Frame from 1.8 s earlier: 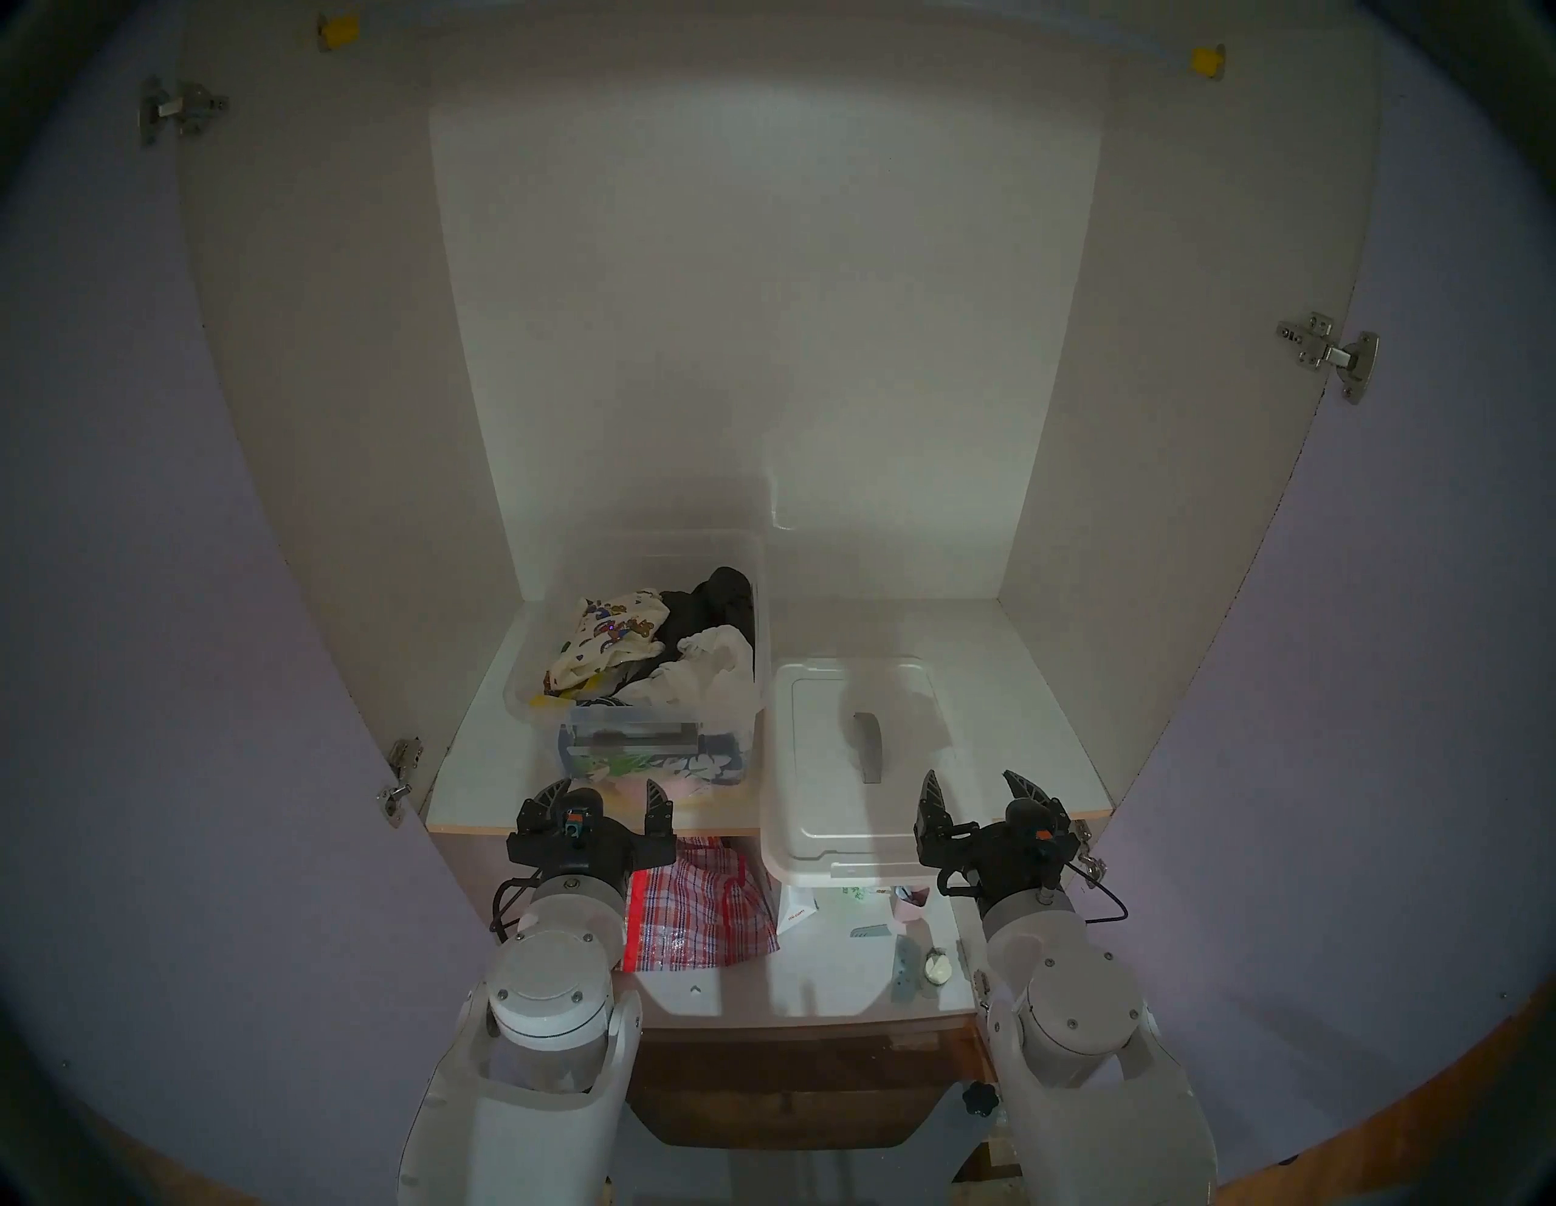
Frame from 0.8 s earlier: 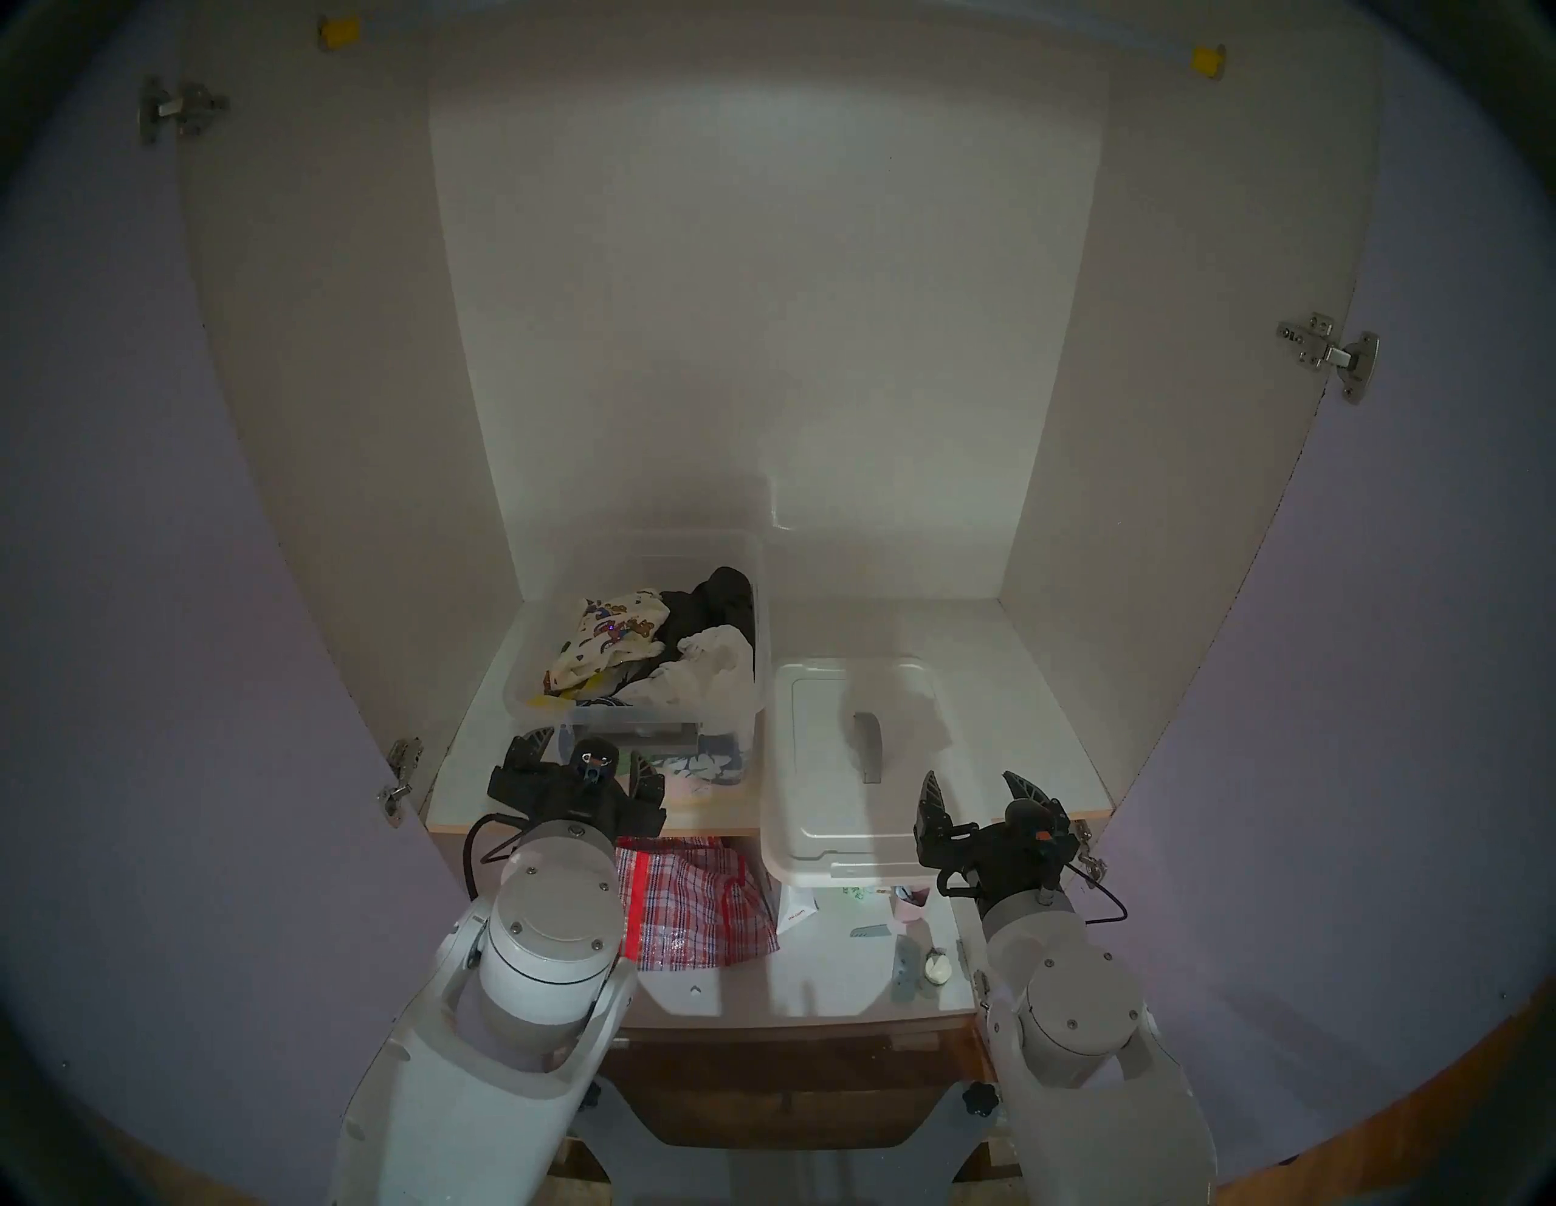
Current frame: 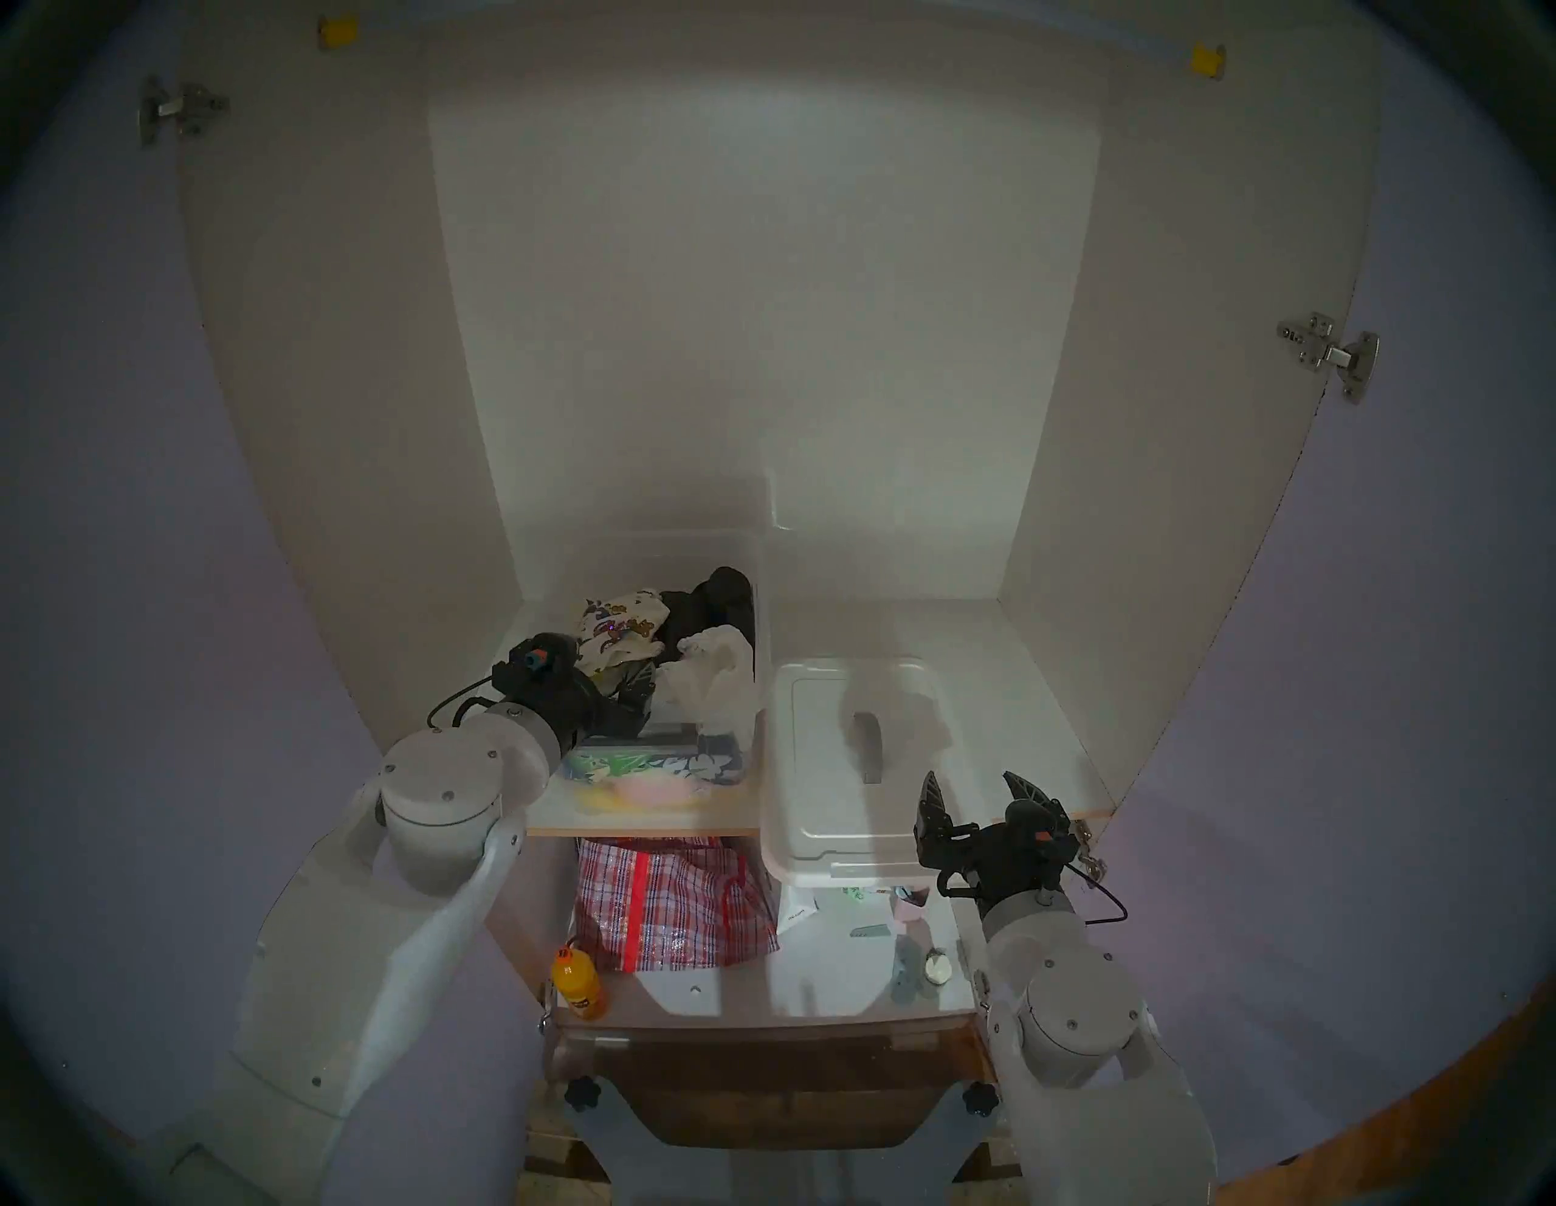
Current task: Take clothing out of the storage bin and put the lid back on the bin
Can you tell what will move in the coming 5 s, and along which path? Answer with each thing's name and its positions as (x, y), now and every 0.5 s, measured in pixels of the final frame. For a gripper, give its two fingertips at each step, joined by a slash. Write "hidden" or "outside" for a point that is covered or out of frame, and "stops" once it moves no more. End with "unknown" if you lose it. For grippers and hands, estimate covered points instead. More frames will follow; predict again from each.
cream cartoon-print garment: (610, 637) (615, 632) (615, 632) (616, 632) (625, 624) (638, 611) (632, 609) (617, 614) (615, 619) (613, 625) (635, 604)
robot's left gripper: (578, 642)/(644, 665) (594, 617)/(653, 646) (605, 597)/(657, 620) (602, 626)/(650, 648) (641, 654)/(643, 656) (695, 590)/(697, 592) (633, 583)/(635, 585) (626, 598)/(653, 617) (617, 578)/(660, 611) (644, 595)/(646, 597) (662, 495)/(664, 497)
robot's right gripper: (1001, 778)/(929, 777) (1000, 779)/(929, 778) (1000, 779)/(929, 778) (1001, 778)/(929, 778) (1001, 779)/(929, 778) (923, 749)/(850, 750) (876, 736)/(800, 736) (895, 742)/(819, 738) (898, 747)/(820, 744) (903, 750)/(824, 746) (894, 735)/(815, 730)

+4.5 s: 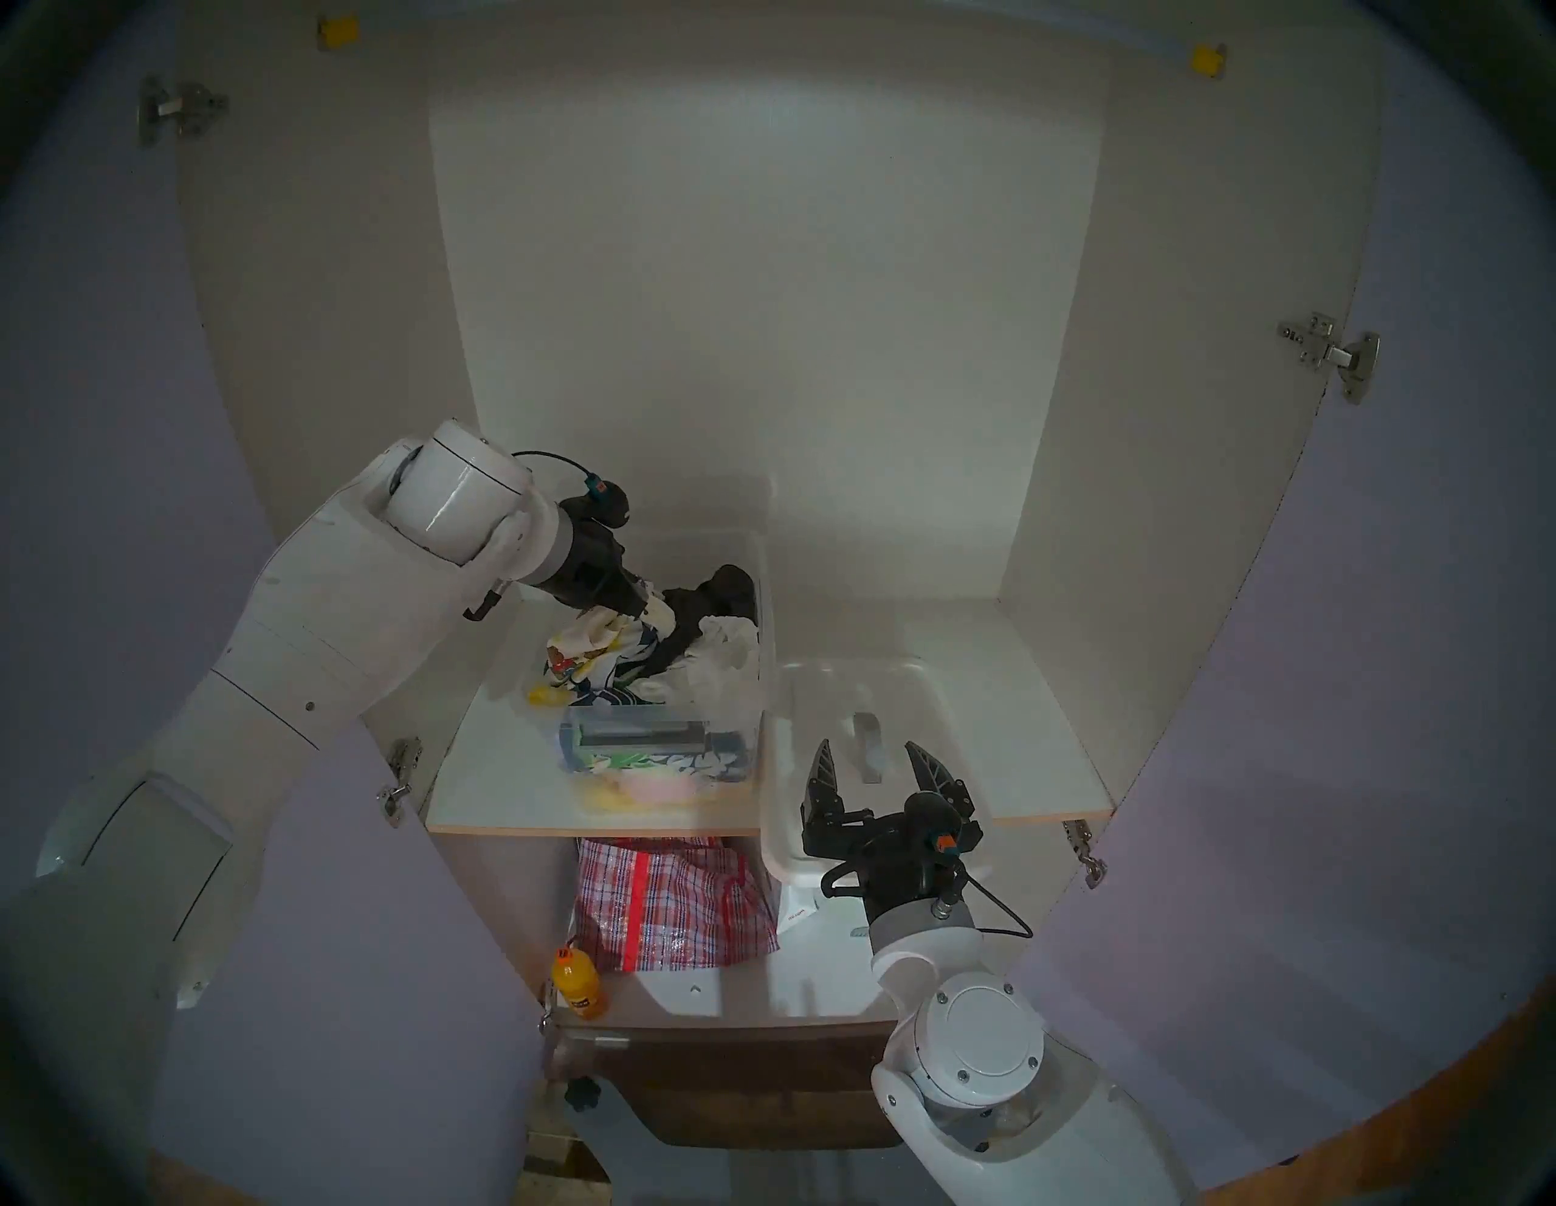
cream cartoon-print garment: (613, 625) (635, 604) (657, 582) (643, 556) (621, 515) (629, 505) (649, 519) (657, 526) (648, 522) (642, 520) (635, 515)
navy leaf-print garment: (605, 666) (602, 660) (599, 654) (597, 649) stops
robot's left gripper: (644, 595)/(646, 597) (662, 495)/(664, 497) (751, 440)/(753, 443) (669, 427)/(672, 430) (613, 341)/(615, 344) (669, 288)/(671, 291) (677, 382)/(679, 386) (644, 396)/(647, 399) (641, 393)/(644, 396) (637, 417)/(639, 420) (618, 409)/(620, 412)
robot's right gripper: (903, 750)/(824, 746) (894, 735)/(815, 730) (859, 689)/(779, 669) (849, 670)/(768, 636) (829, 703)/(746, 671) (791, 671)/(711, 626) (736, 589)/(648, 561) (711, 554)/(621, 548) (694, 573)/(611, 577) (648, 542)/(570, 555) (665, 517)/(586, 525)

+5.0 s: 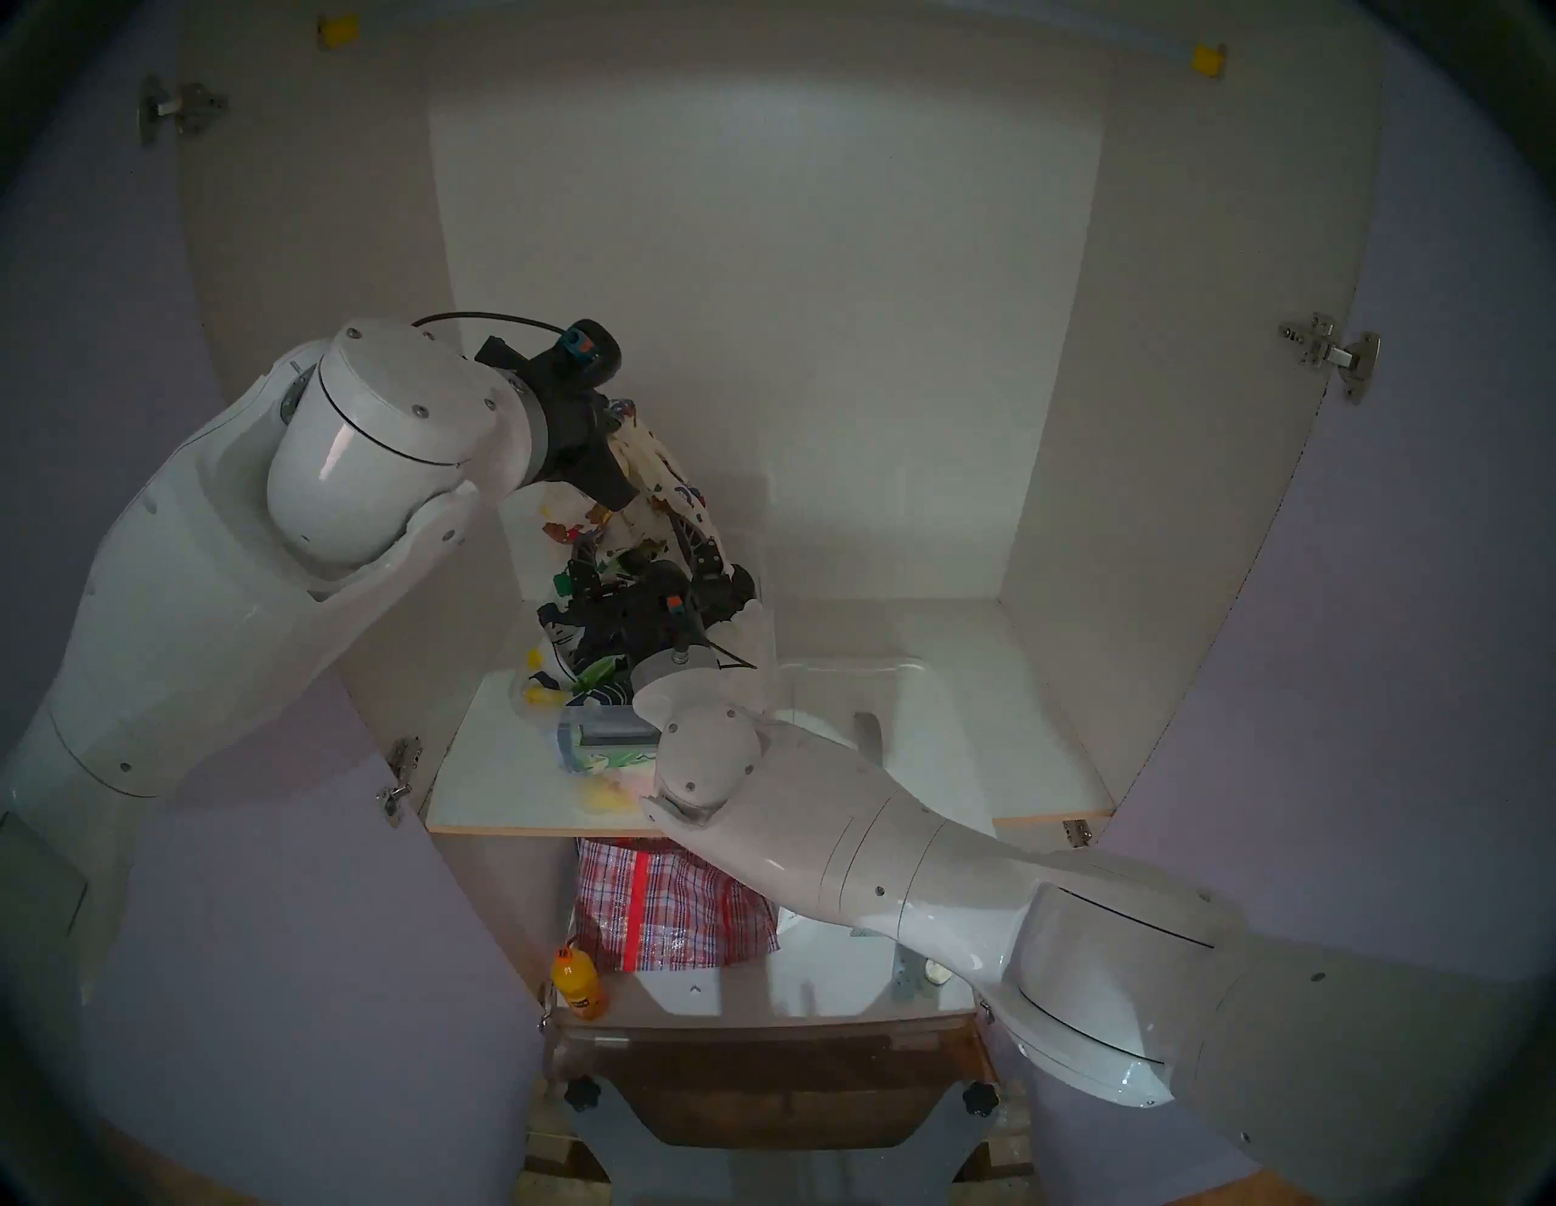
cream cartoon-print garment: (635, 515) (626, 518) (618, 521) (622, 523) (643, 518) (668, 492) (724, 458) (762, 436) (782, 414) (795, 389) (817, 369)
robot's left gripper: (618, 409)/(620, 412) (580, 397)/(583, 400) (613, 423)/(616, 426) (592, 438)/(595, 441) (500, 399)/(568, 459) (461, 413)/(532, 467) (433, 539)/(497, 587) (419, 566)/(485, 608) (412, 552)/(481, 592) stops
robot's right gripper: (665, 517)/(586, 525) (691, 511)/(617, 514) (631, 527)/(556, 528) (637, 522)/(635, 521) (702, 457)/(699, 455) (727, 427)/(724, 426) (769, 365)/(767, 363) (808, 301)/(807, 298) (840, 288)/(839, 286) (861, 203)/(859, 200) (895, 165)/(894, 162)

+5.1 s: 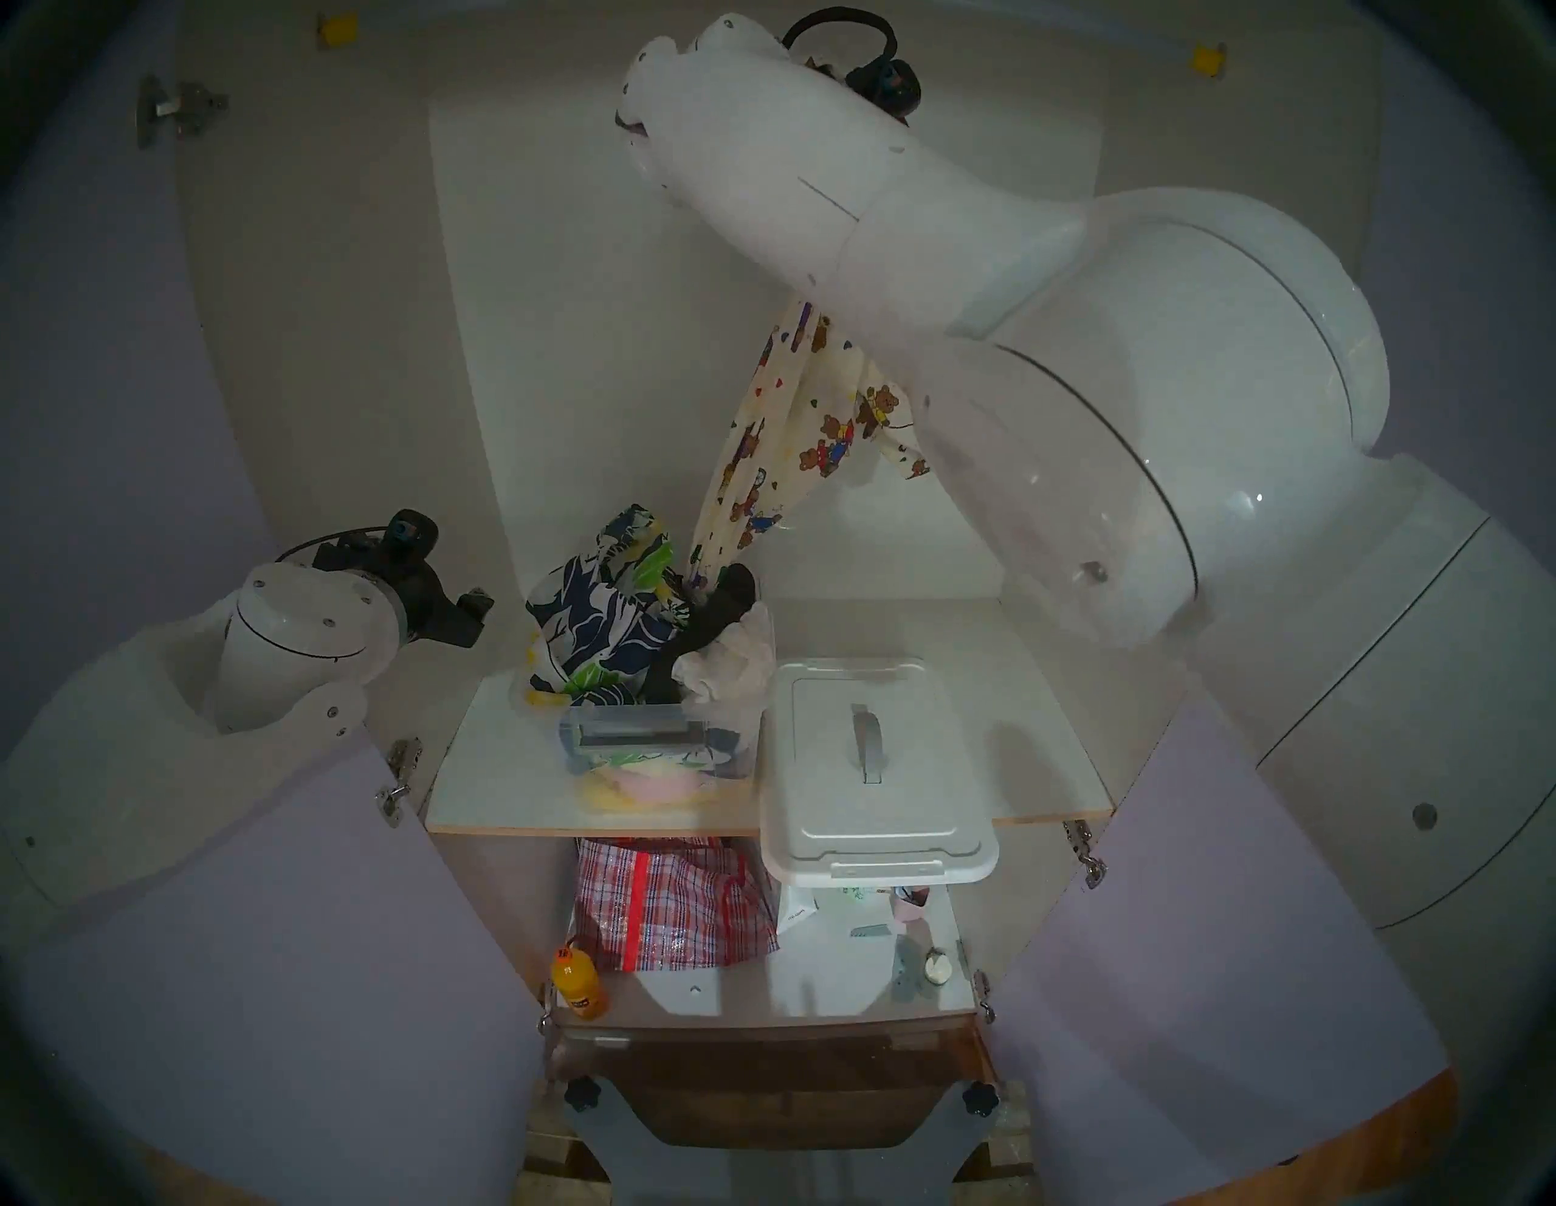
cream cartoon-print garment: (822, 365) (848, 353) (875, 340) (907, 340) (940, 343) (974, 370) (1007, 433) (958, 540) (930, 557) (931, 567) (952, 588)
robot's right gripper: (900, 153)/(899, 150) (938, 108)/(936, 105) (980, 78)/(979, 75) (1016, 39)/(1014, 36) (1053, 40)/(1052, 38) (1091, 65)/(1090, 62) (1098, 120)/(1097, 117) (1015, 333)/(1014, 330) (979, 381)/(977, 379) (980, 448)/(978, 446) (984, 495)/(982, 493)

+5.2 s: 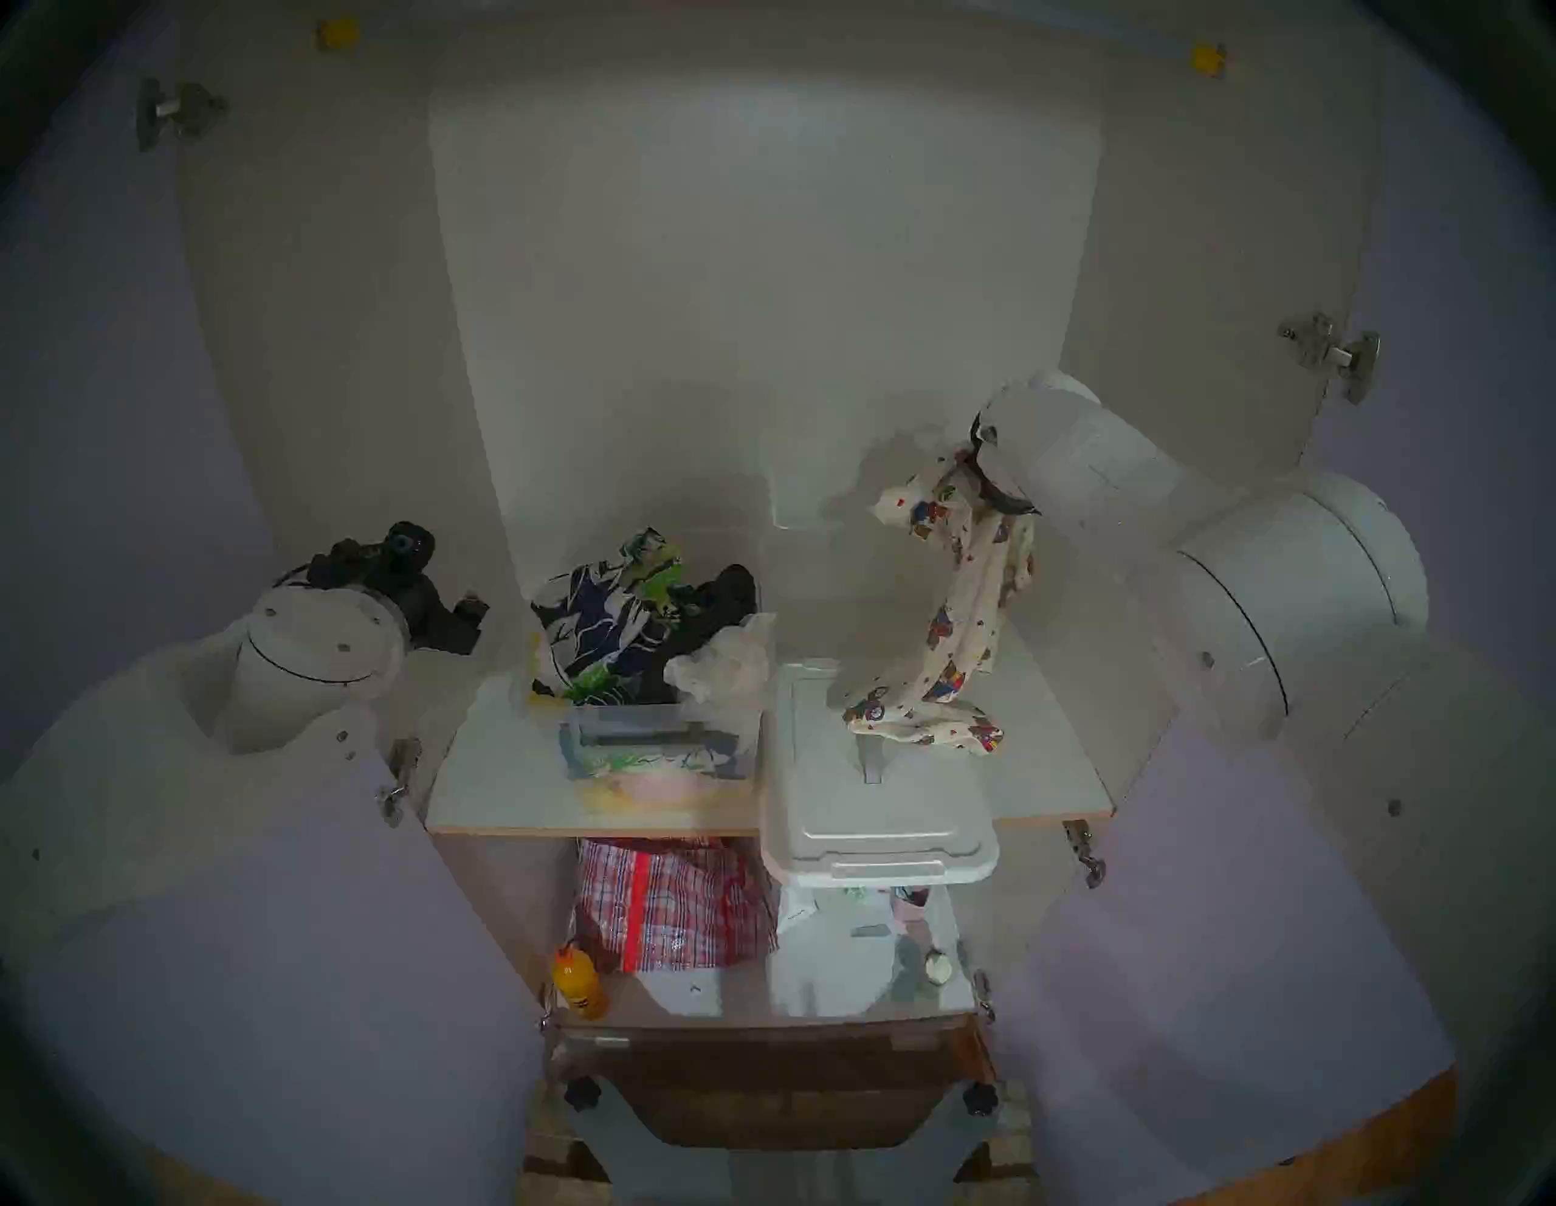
cream cartoon-print garment: (960, 601) (966, 639) (952, 674) stops
robot's right gripper: (1006, 504)/(1004, 503) (1038, 568)/(990, 539) (1002, 607)/(951, 579) (944, 587)/(886, 579) (893, 583)/(839, 593) (884, 585)/(831, 597) (890, 592)/(837, 604) (893, 631)/(844, 650) (927, 672)/(879, 694) (915, 711)/(869, 733) (899, 749)/(847, 759)

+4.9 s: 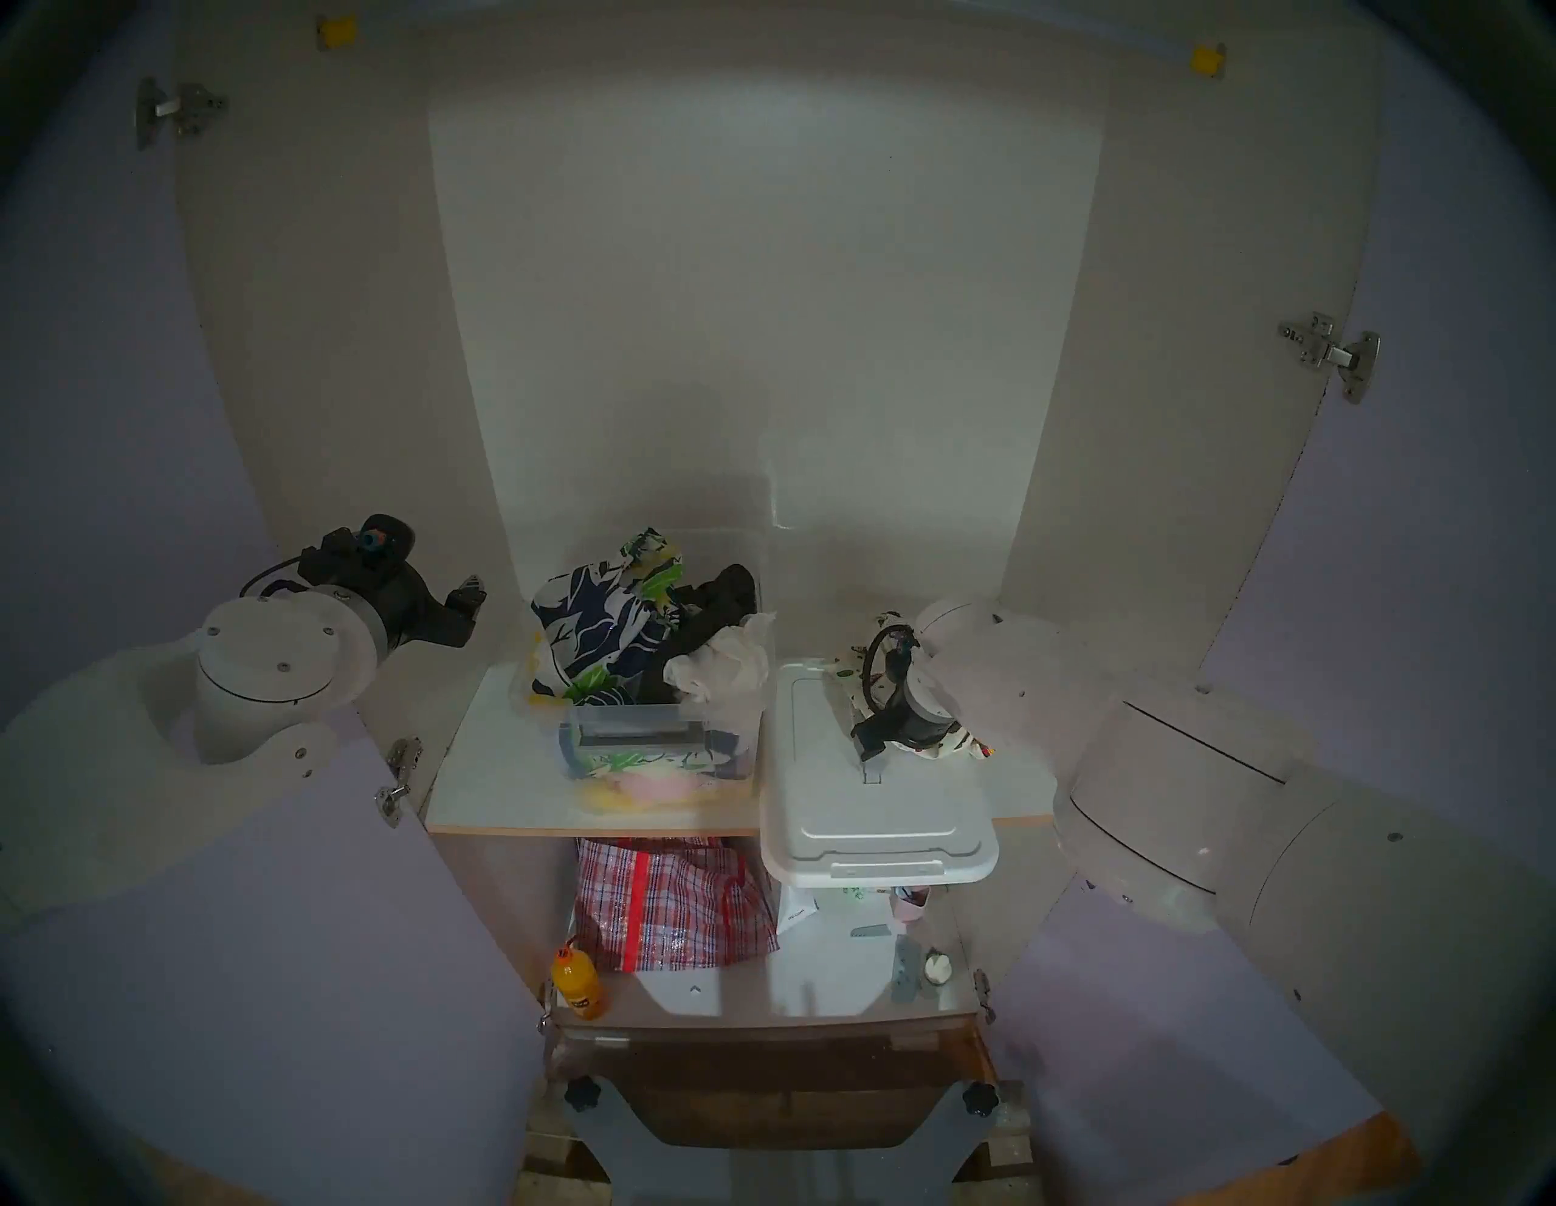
white plastic lid with handle: (873, 766) (873, 766) (873, 766) (873, 766) (868, 766) (865, 745) (863, 709) (861, 673) (861, 643) (862, 617) (863, 591)
robot's right gripper: (908, 748)/(858, 762) (901, 729)/(848, 734) (891, 755)/(838, 761) (878, 765)/(824, 768) (871, 746)/(818, 750) (857, 745)/(841, 746) (883, 711)/(870, 710) (873, 653)/(861, 650) (876, 613)/(863, 609) (872, 578)/(860, 573) (859, 533)/(848, 527)

